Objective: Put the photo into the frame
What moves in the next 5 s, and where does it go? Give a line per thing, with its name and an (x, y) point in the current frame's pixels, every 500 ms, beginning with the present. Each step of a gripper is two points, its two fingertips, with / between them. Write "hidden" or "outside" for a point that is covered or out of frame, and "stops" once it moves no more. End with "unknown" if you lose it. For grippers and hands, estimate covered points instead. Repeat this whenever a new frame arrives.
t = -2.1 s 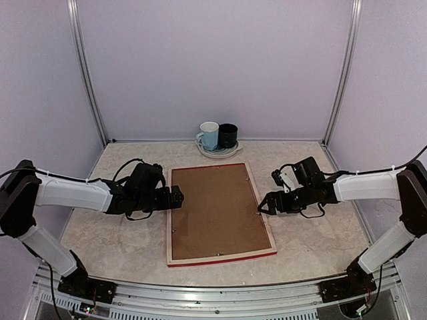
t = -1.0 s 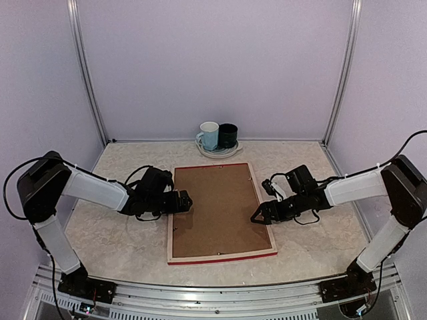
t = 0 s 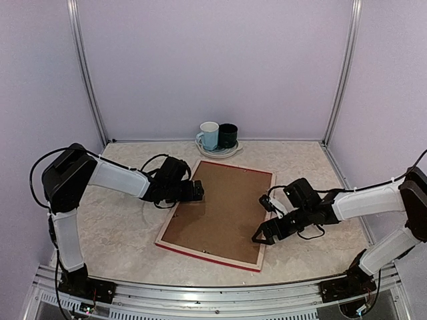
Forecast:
red picture frame: (221, 213) (223, 216) (225, 219) (225, 219) (225, 219) (225, 219) (227, 219) (233, 220) (230, 221) (230, 216) (229, 214)
robot's left gripper: (181, 195)/(204, 193) (188, 190)/(210, 188) (190, 192)/(212, 190) (175, 178)/(198, 173) (157, 219)/(181, 213) (156, 245)/(181, 238) (161, 247)/(186, 240) (166, 237)/(191, 230) (159, 222)/(184, 215) (166, 203)/(190, 198) (172, 191)/(194, 186)
robot's right gripper: (252, 240)/(268, 233) (248, 254)/(263, 245) (252, 260)/(267, 249) (262, 233)/(282, 226) (274, 182)/(295, 183) (269, 174)/(287, 177) (265, 177)/(281, 179) (268, 188)/(284, 190) (271, 203)/(288, 204) (274, 213)/(292, 214) (275, 214)/(294, 216)

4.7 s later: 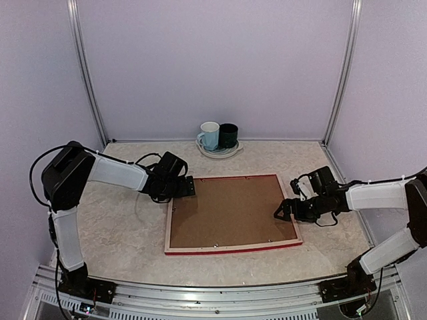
robot's left gripper: (171, 194)/(194, 189) (167, 196)/(189, 191) (154, 206)/(178, 205) (152, 210)/(172, 211) (154, 212)/(172, 213) (155, 211)/(173, 212) (156, 208)/(174, 210) (162, 210)/(173, 211) (165, 210)/(171, 210) (164, 212)/(172, 212) (163, 198)/(174, 198)
robot's right gripper: (274, 215)/(293, 217) (273, 212)/(292, 214) (272, 211)/(290, 213) (272, 212)/(289, 213) (271, 211)/(289, 213) (271, 213)/(289, 214) (271, 213)/(288, 214) (271, 212)/(288, 214) (270, 212)/(288, 213) stops

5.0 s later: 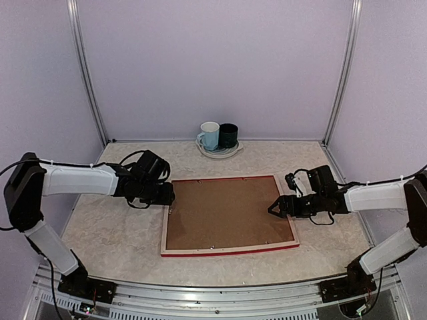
robot's left gripper: (163, 198)/(174, 198) (159, 210)/(169, 211) (161, 212)/(170, 213) (164, 212)/(170, 213) (167, 210)/(171, 211) (163, 210)/(168, 210) (160, 205)/(171, 205) (163, 209)/(171, 209) stops

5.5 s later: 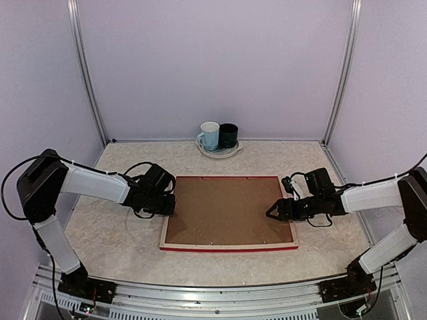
robot's left gripper: (167, 208)/(172, 209) (165, 206)/(173, 207) (164, 202)/(175, 203) (163, 206)/(173, 207) (167, 206)/(172, 207) (167, 205)/(172, 206) (152, 189)/(177, 191) (173, 165)/(198, 175) (222, 213)/(233, 237) (231, 233)/(235, 254) (231, 244)/(232, 251)
robot's right gripper: (267, 214)/(281, 215) (266, 214)/(281, 215) (266, 214)/(281, 214) (266, 213)/(280, 214) (266, 213)/(280, 214) (266, 213)/(280, 214) (269, 214)/(286, 214) (280, 197)/(300, 195) (281, 200)/(301, 199) stops

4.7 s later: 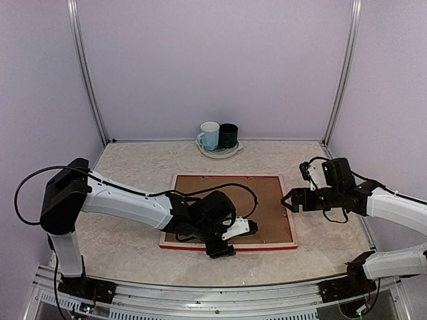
red picture frame: (228, 212) (226, 212) (226, 211) (224, 205) (217, 194) (215, 193) (213, 191) (212, 192) (211, 193) (209, 194) (207, 196)
robot's left gripper: (231, 237)/(234, 255) (232, 246)/(233, 250) (232, 246)/(232, 249) (234, 230)/(235, 234) (227, 207)/(228, 210) (226, 200)/(227, 203) (226, 197)/(227, 199) (226, 199)/(227, 202) (225, 199)/(226, 201) (221, 200)/(222, 203) (219, 202)/(220, 204)
robot's right gripper: (282, 201)/(301, 200) (281, 202)/(299, 201) (284, 195)/(301, 192) (296, 169)/(313, 161) (294, 176)/(306, 158) (284, 186)/(289, 154) (285, 190)/(288, 158) (277, 212)/(278, 181) (286, 214)/(290, 181) (288, 207)/(292, 178) (287, 204)/(288, 187)

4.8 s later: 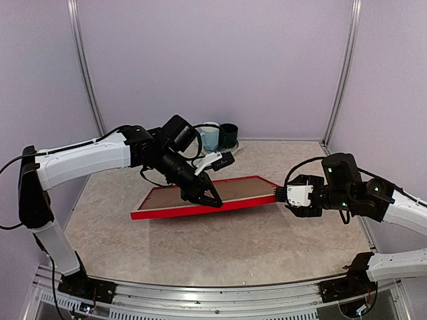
red picture frame: (207, 196) (207, 195) (206, 193) (204, 190) (203, 190) (203, 189) (201, 184) (195, 169) (180, 149) (163, 145) (159, 152)
robot's left gripper: (220, 202)/(220, 204) (219, 202)/(220, 204) (217, 188)/(221, 201) (223, 173)/(231, 210) (227, 183)/(231, 207) (226, 192)/(226, 200) (222, 182)/(224, 189) (218, 161)/(222, 168) (188, 115)/(195, 119) (138, 109)/(146, 108) (129, 128)/(134, 124)
robot's right gripper: (286, 206)/(288, 185) (287, 198)/(287, 191) (285, 196)/(285, 188) (282, 193)/(282, 186) (283, 194)/(283, 186) (284, 194)/(284, 186) (292, 184)/(305, 148) (309, 161)/(331, 128) (298, 167)/(320, 135) (289, 174)/(308, 144) (263, 185)/(281, 169)

